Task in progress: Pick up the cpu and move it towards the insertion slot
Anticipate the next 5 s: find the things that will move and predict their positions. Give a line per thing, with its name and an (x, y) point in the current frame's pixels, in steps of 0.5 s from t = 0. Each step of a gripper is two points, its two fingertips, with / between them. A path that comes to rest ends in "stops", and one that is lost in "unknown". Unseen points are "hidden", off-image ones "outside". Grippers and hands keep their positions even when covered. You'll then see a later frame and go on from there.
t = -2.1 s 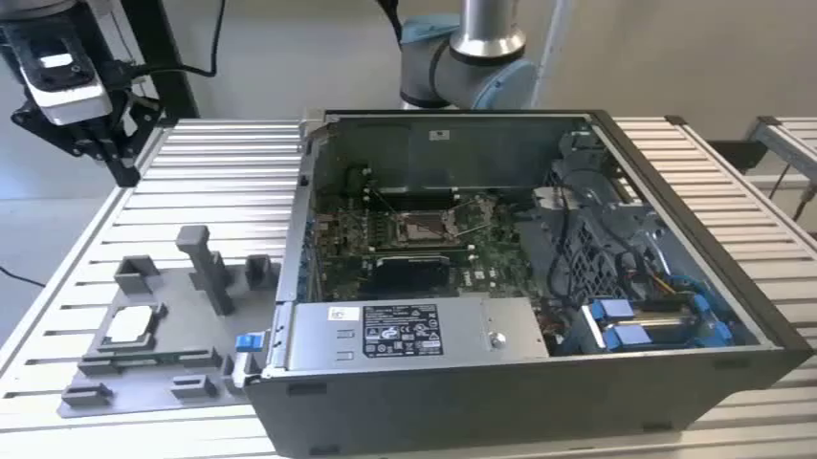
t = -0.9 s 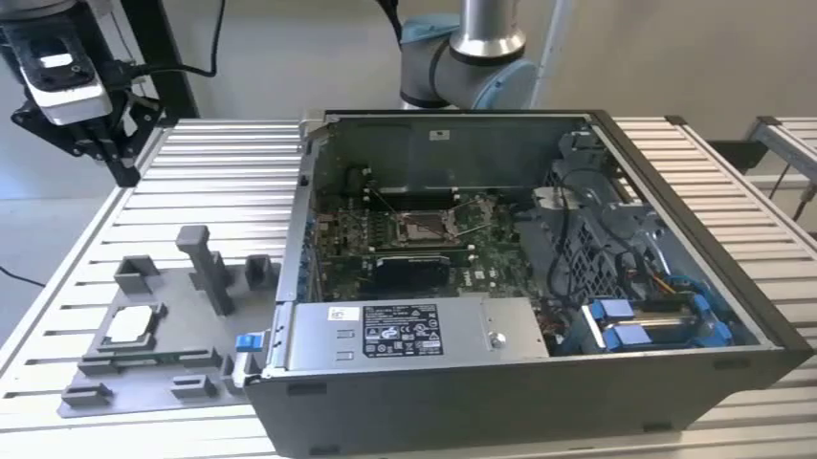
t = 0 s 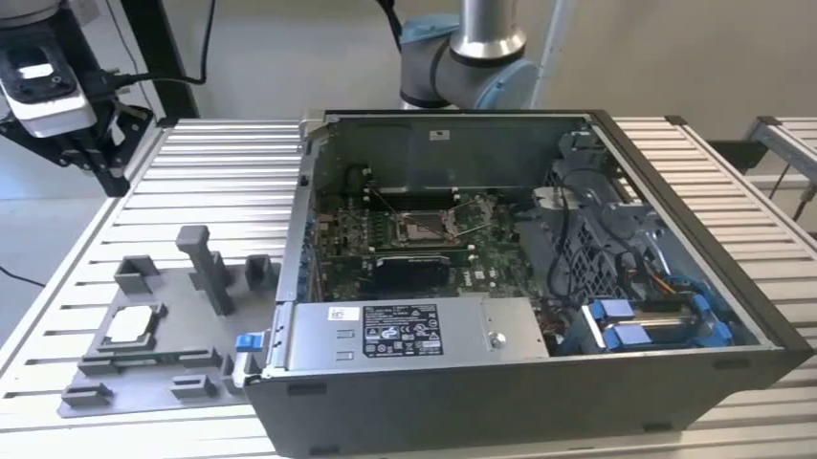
gripper: (118, 187)/(118, 187) (106, 199)/(106, 199) (92, 204)/(92, 204) (87, 206)/(87, 206) (87, 207)/(87, 207) (93, 205)/(78, 205) (126, 197)/(33, 198) stops

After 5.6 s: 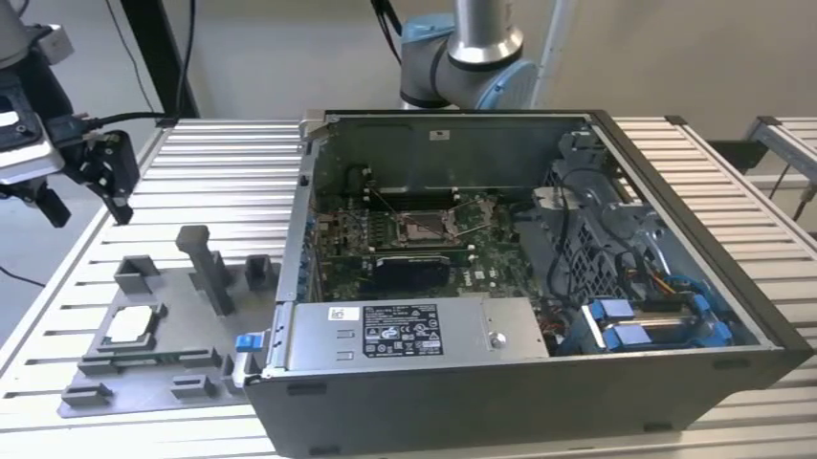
gripper: (133, 209)/(42, 211) (136, 215)/(47, 217) (139, 221)/(51, 223) (142, 227)/(55, 229) (145, 232)/(60, 235) (147, 238)/(63, 240) (150, 243)/(67, 245) (152, 247)/(71, 250) (155, 252)/(74, 255) (157, 256)/(77, 259) (159, 260)/(80, 263)

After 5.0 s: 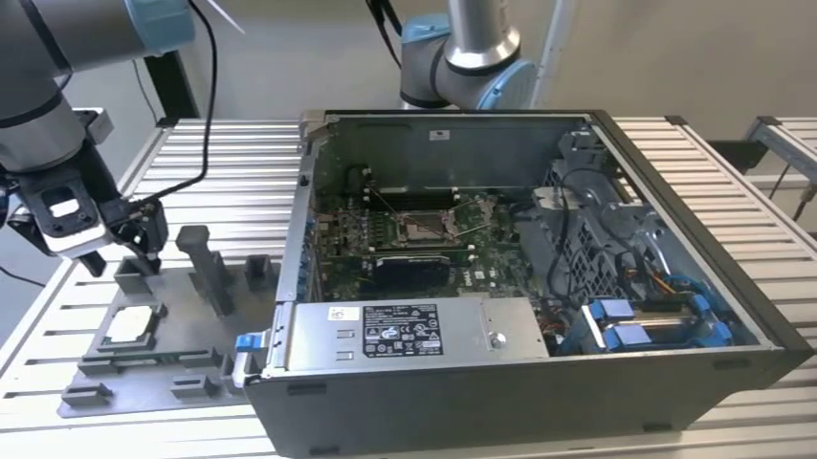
gripper: (159, 260)/(80, 263) (161, 265)/(83, 268) (160, 269)/(82, 272) (156, 283)/(76, 286) (157, 290)/(77, 293) (157, 294)/(78, 297) (157, 299)/(78, 302) (155, 302)/(76, 305) (154, 304)/(75, 308) (156, 307)/(78, 312) (157, 310)/(80, 314)

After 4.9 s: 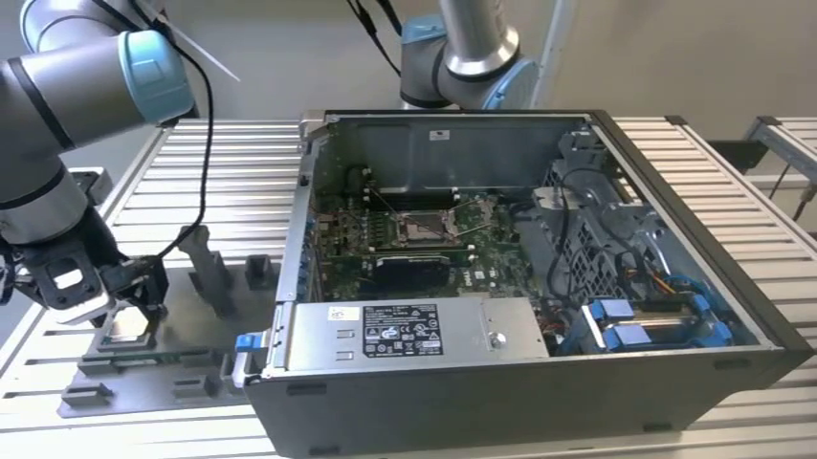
gripper: (157, 309)/(79, 314) (158, 311)/(81, 316) (158, 312)/(81, 317) (159, 312)/(82, 318) (159, 313)/(82, 318) (159, 313)/(82, 318) (159, 313)/(82, 318) (126, 321)/(126, 321) stops

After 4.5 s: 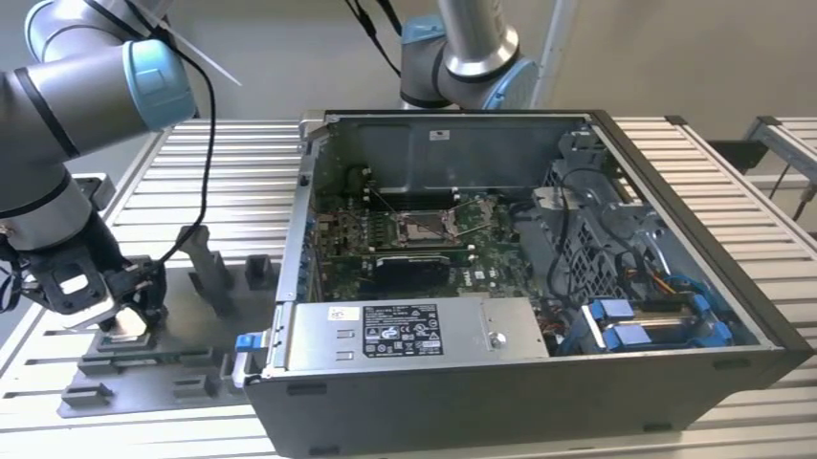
silver square CPU: (129, 324) (129, 324) (129, 324) (123, 318) (116, 310) (110, 301) (101, 291) (93, 282) (84, 270) (74, 258) (61, 242)
gripper: (126, 321)/(126, 321) (126, 321)/(126, 321) (126, 321)/(126, 321) (122, 315)/(122, 315) (116, 307)/(116, 307) (110, 299)/(110, 299) (104, 290)/(104, 290) (98, 282)/(98, 282) (89, 269)/(89, 269) (80, 255)/(80, 255) (70, 240)/(70, 240)

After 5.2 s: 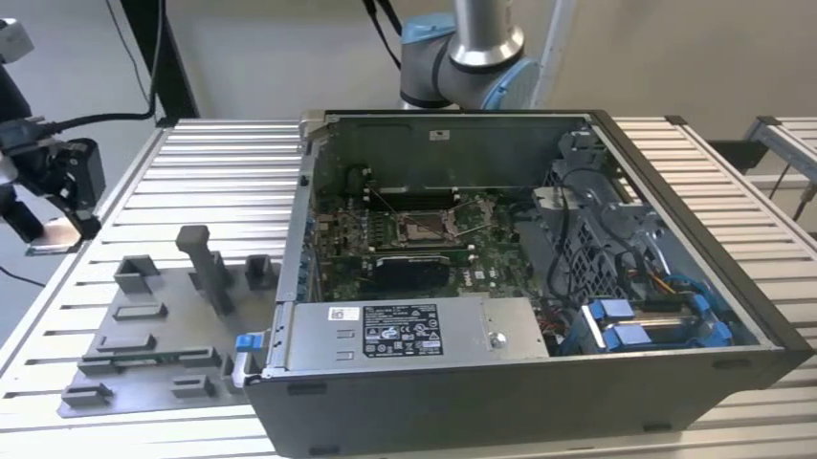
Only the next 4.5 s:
silver square CPU: (56, 236) (42, 219) (31, 206) (23, 194) (29, 193) (36, 193) (54, 190) (70, 188) (86, 185) (101, 183)
gripper: (65, 234)/(65, 234) (53, 217)/(53, 217) (41, 199)/(41, 199) (35, 190)/(35, 190) (34, 189)/(34, 189) (47, 189)/(47, 189) (65, 188)/(65, 188) (80, 185)/(80, 185) (96, 183)/(96, 183) (111, 181)/(111, 181)

